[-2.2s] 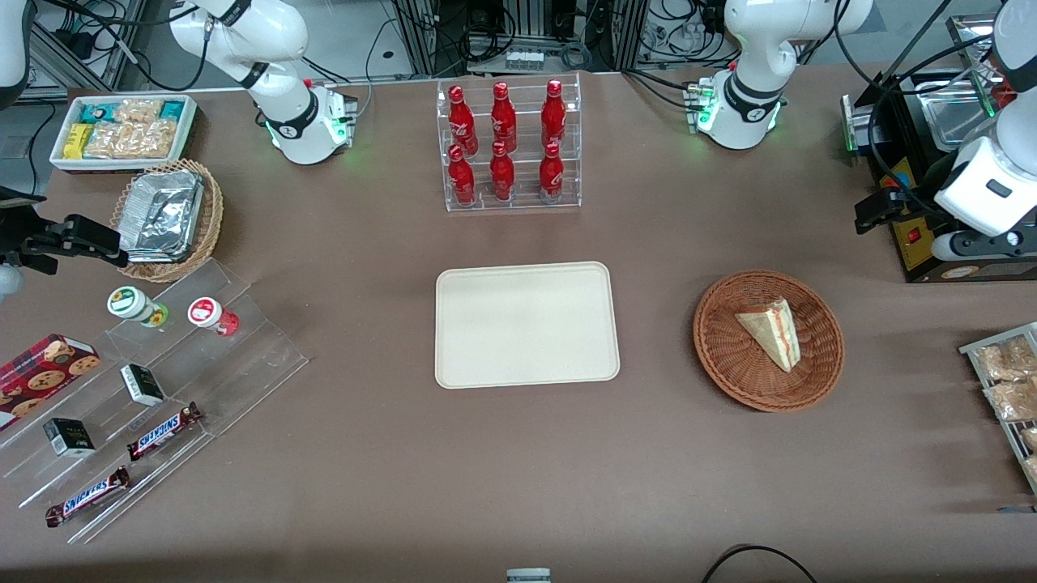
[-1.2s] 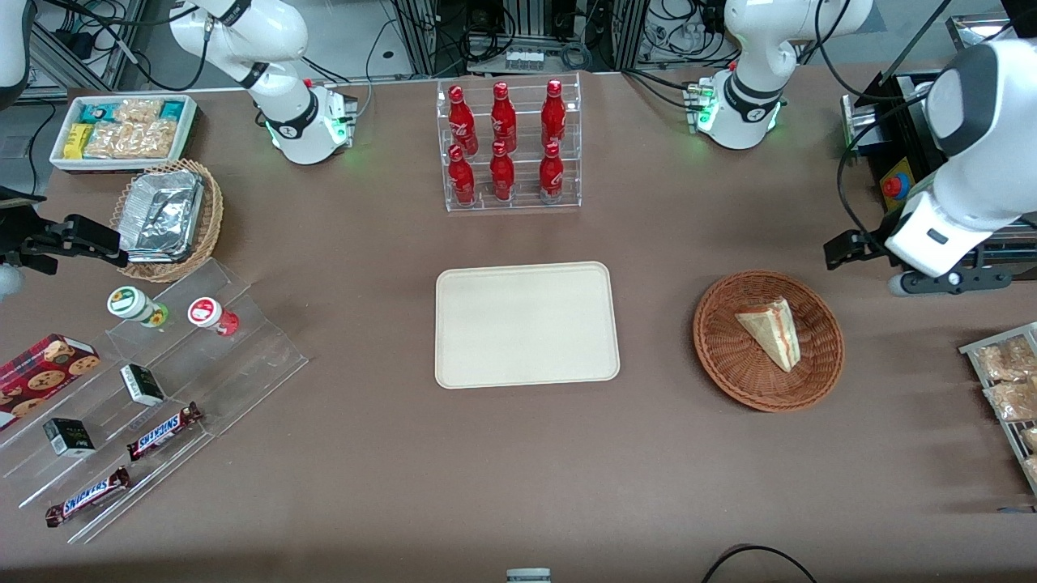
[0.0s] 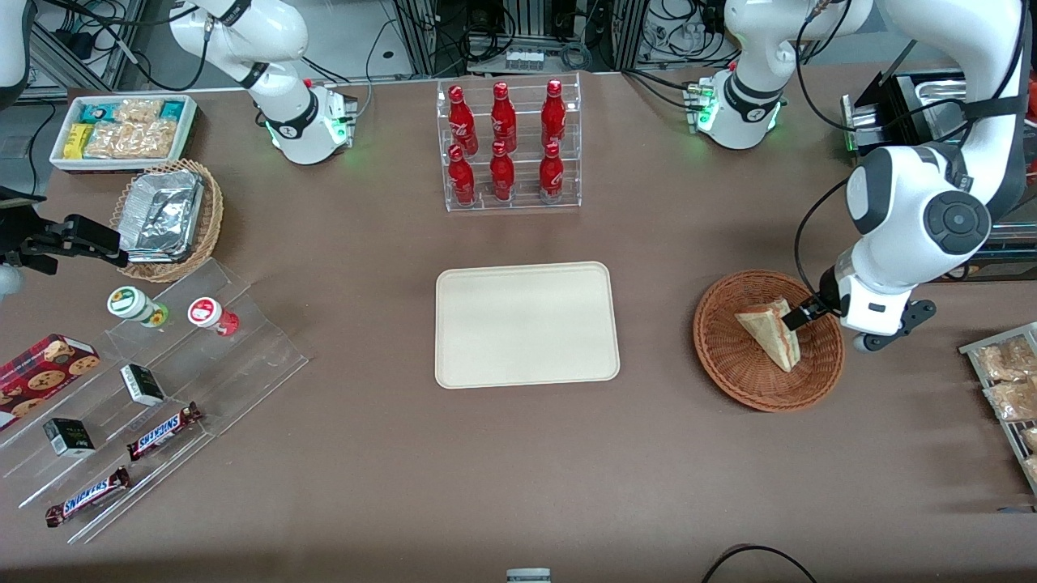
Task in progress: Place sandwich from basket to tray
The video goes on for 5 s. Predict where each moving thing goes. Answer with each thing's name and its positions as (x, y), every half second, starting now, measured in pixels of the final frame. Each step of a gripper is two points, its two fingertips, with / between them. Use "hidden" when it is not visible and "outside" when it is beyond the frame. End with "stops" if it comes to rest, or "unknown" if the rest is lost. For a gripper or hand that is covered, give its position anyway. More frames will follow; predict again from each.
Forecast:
triangular sandwich: (773, 332) (773, 332) (773, 332) (773, 332) (773, 331) (772, 328) (760, 322) (685, 324) (606, 324) (553, 323) (532, 321)
gripper: (789, 323)/(828, 299) (769, 326)/(806, 302) (761, 331)/(796, 308) (755, 333)/(790, 311) (760, 327)/(780, 314) (770, 313)/(778, 308) (759, 304)/(768, 300) (675, 296)/(684, 293) (598, 297)/(606, 296) (547, 300)/(554, 300) (532, 297)/(539, 297)

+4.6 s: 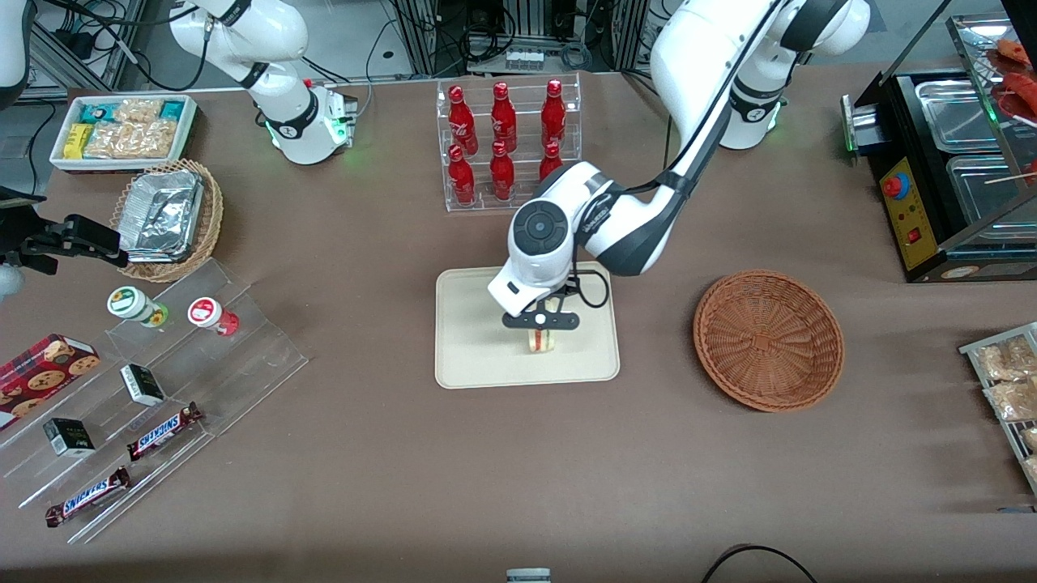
gripper: (540, 298)/(547, 298) (529, 299)/(535, 300) (524, 305)/(530, 305) (523, 304)/(532, 304) (510, 304)/(547, 305) (500, 301)/(545, 302) (504, 287)/(554, 289) (584, 296)/(640, 296) (687, 301)/(745, 304) (747, 285)/(805, 284) (786, 248)/(844, 243)

